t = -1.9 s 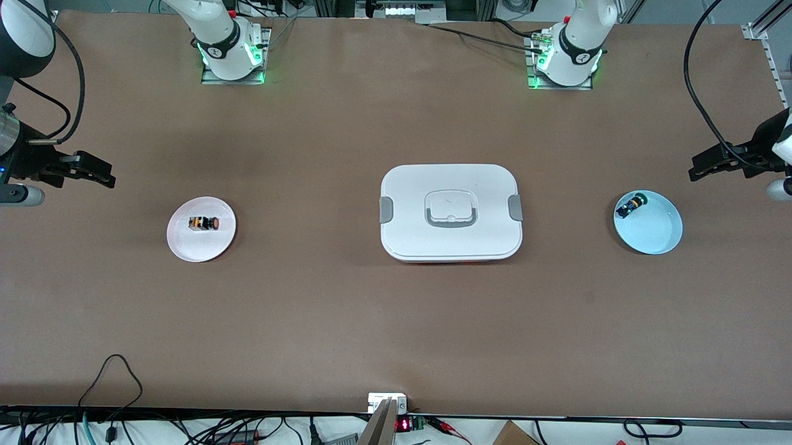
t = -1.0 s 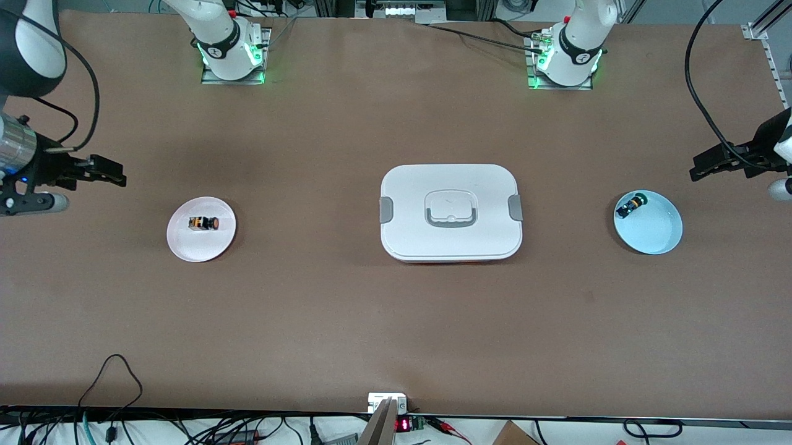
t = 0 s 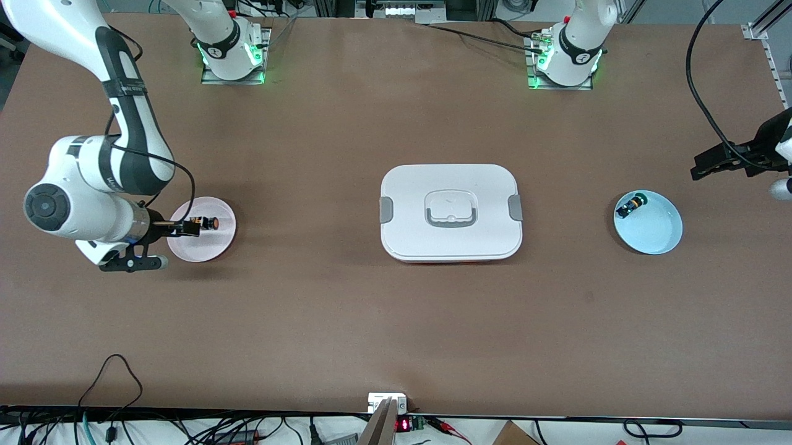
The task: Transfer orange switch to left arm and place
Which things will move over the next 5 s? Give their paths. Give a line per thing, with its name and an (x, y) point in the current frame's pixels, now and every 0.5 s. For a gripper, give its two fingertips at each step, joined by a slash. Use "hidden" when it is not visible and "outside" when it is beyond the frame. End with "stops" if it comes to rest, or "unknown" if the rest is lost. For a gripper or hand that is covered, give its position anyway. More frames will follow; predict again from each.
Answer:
orange and black switch: (204, 224) (204, 224) (204, 224) (204, 224) (204, 224) (204, 224) (203, 221) (195, 219) (191, 216) (219, 209) (278, 197)
robot's left gripper: (694, 176)/(744, 173) (695, 176)/(746, 173) (695, 176)/(746, 173) (695, 176)/(746, 173) (695, 176)/(746, 173) (695, 176)/(746, 173) (696, 176)/(746, 173) (696, 176)/(746, 173) (679, 169)/(715, 169) (618, 167)/(631, 171) (561, 179)/(557, 178)
robot's right gripper: (160, 234)/(195, 233) (177, 231)/(209, 230) (183, 231)/(214, 229) (184, 229)/(215, 227) (185, 227)/(216, 225) (186, 227)/(217, 224) (191, 226)/(215, 221) (183, 228)/(208, 220) (170, 228)/(199, 214) (200, 228)/(226, 203) (265, 221)/(281, 186)

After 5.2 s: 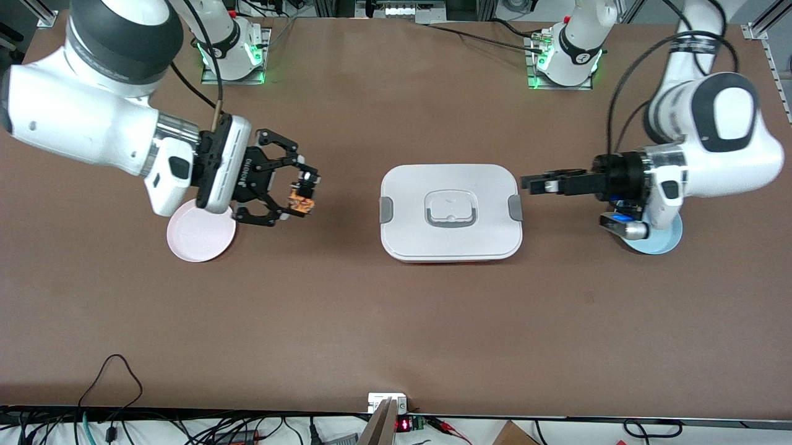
orange and black switch: (303, 192) (364, 190) (402, 178) (410, 175) (417, 172) (418, 173) (435, 183) (519, 197) (572, 206) (608, 213) (643, 219)
robot's left gripper: (527, 187)/(519, 183) (451, 188)/(443, 181) (435, 187)/(431, 184) (412, 178)/(409, 174) (405, 178)/(403, 176) (405, 178)/(404, 178) (417, 188)/(416, 187) (499, 208)/(503, 208) (595, 202)/(605, 203) (653, 214)/(666, 214) (644, 223)/(657, 224)
robot's right gripper: (302, 214)/(313, 175) (368, 211)/(370, 172) (407, 197)/(407, 157) (424, 188)/(424, 147) (424, 190)/(424, 149) (425, 191)/(425, 150) (419, 199)/(420, 145) (352, 242)/(358, 189) (306, 245)/(315, 202) (265, 228)/(281, 202) (218, 200)/(246, 187)

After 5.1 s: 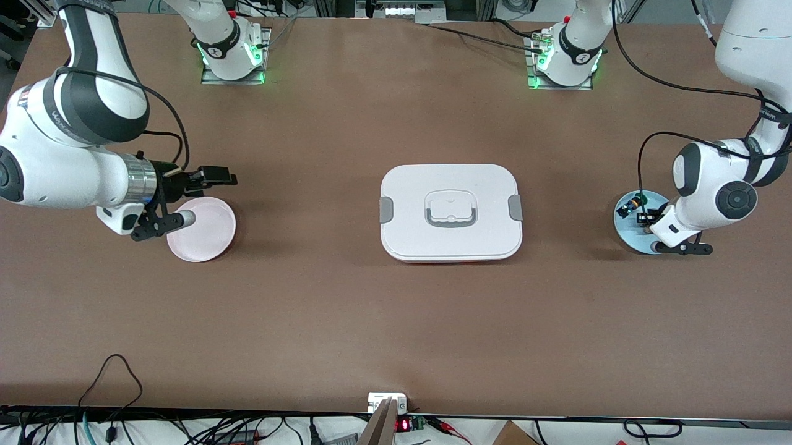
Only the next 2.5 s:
robot's left gripper: (643, 224)/(656, 224) (644, 225)/(667, 226) (668, 227)/(708, 226) (697, 181)/(747, 181) (695, 160)/(745, 160) (695, 160)/(745, 161)
robot's right gripper: (203, 192)/(234, 181) (138, 192)/(181, 182) (84, 193)/(130, 197) (44, 184)/(92, 191) (63, 176)/(109, 181) (60, 172)/(107, 174)

